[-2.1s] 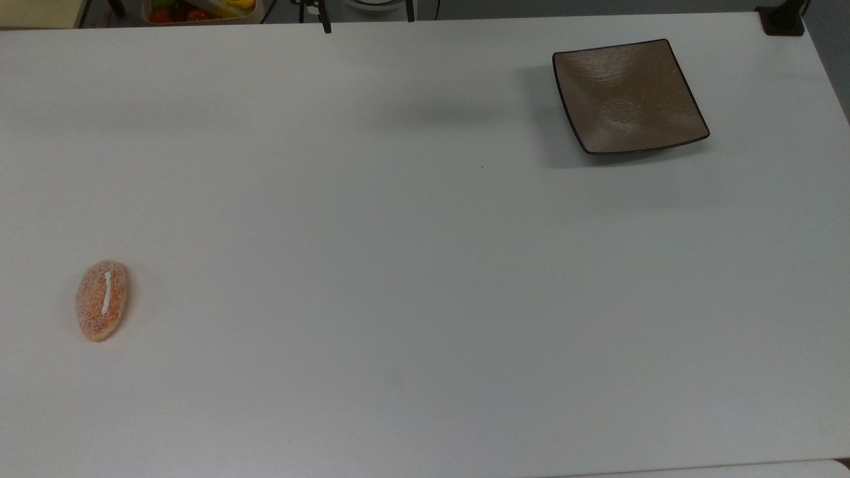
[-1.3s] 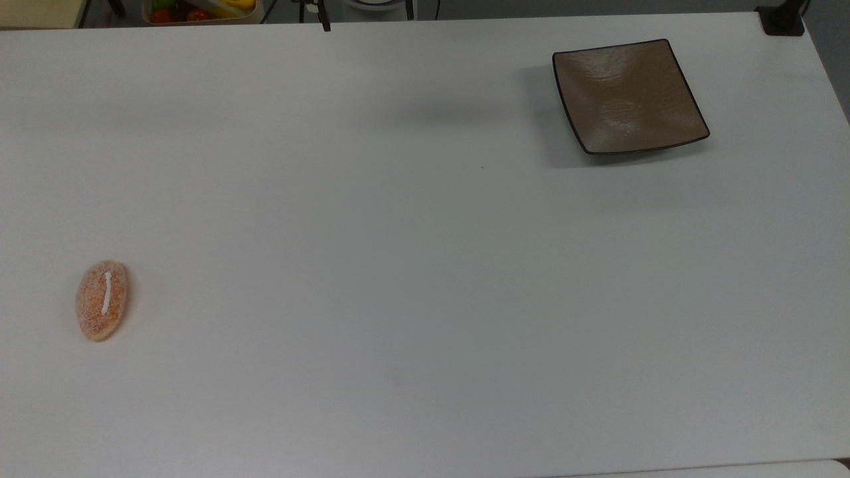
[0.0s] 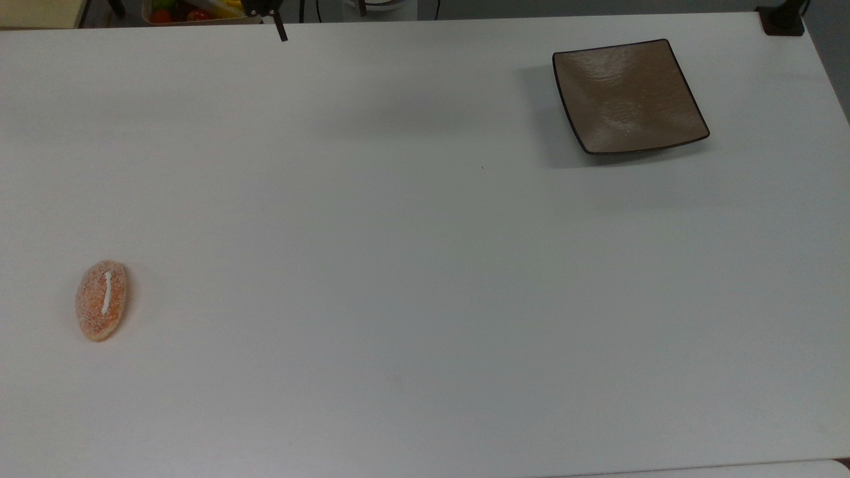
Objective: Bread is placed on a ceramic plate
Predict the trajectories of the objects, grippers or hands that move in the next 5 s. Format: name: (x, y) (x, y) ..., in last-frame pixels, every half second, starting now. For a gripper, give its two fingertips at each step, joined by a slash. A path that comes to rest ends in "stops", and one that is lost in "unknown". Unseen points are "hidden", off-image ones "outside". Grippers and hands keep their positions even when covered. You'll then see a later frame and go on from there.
oval bread roll: (102, 300) (102, 300) (102, 300) (102, 300) (102, 300) (102, 300) (102, 300) (105, 303) (102, 303) (84, 286) (126, 190)
gripper: (288, 37)/(360, 15) (235, 68)/(310, 52) (135, 141)/(215, 135) (66, 208)/(144, 210) (65, 268)/(138, 273) (66, 286)/(133, 294) (76, 294)/(141, 301) (81, 296)/(136, 303) (97, 304)/(119, 306) (79, 288)/(101, 290) (114, 193)/(137, 193)

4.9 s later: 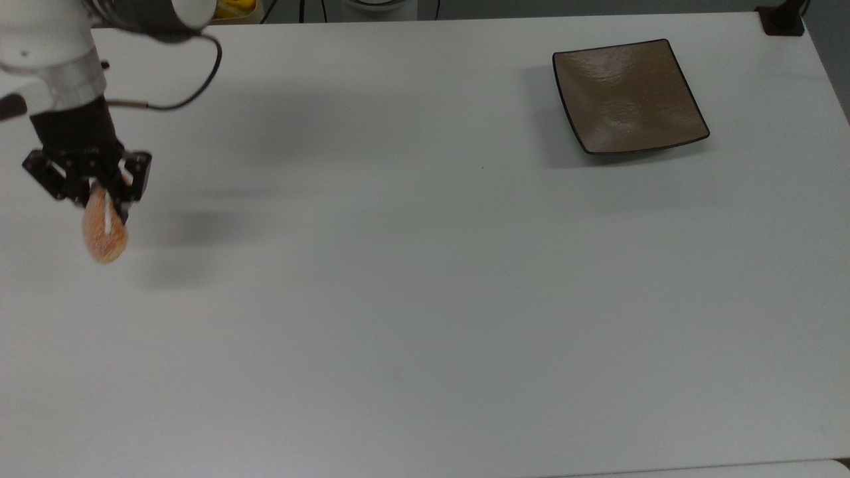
oval bread roll: (105, 223) (197, 89) (300, 12) (438, 6) (556, 1) (619, 41) (636, 85) (634, 103) stops
gripper: (99, 224)/(122, 224) (189, 88)/(213, 84) (291, 9)/(314, 0) (423, 3)/outside outside (617, 32)/(641, 27) (628, 89)/(651, 86) (621, 104)/(655, 98) (614, 101)/(664, 93) (599, 69)/(659, 66) outside/(604, 5)

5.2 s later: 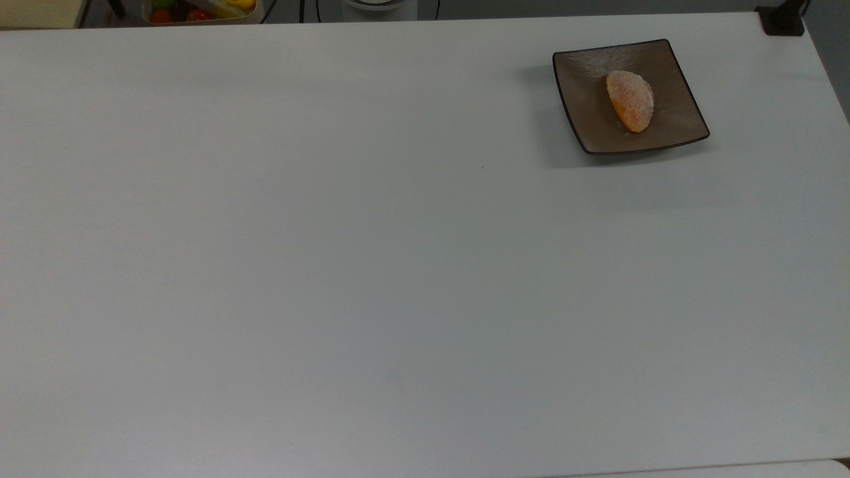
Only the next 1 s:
gripper: outside outside (328, 7)/(405, 5)

